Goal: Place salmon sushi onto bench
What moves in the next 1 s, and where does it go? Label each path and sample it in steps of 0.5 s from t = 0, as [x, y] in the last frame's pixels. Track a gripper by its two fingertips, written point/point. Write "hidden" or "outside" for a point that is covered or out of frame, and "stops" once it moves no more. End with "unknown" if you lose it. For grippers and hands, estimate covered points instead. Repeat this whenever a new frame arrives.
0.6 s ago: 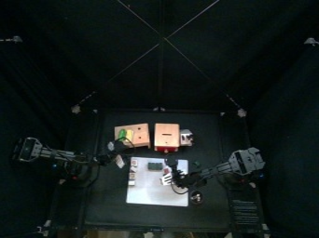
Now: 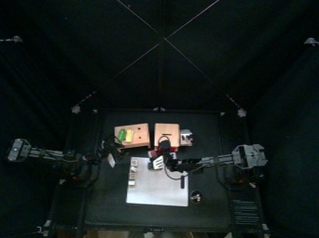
salmon sushi: [155, 159] [143, 141] [139, 135]
right gripper: [154, 164]/[152, 156] [143, 146]/[140, 137] [138, 139]/[137, 130]

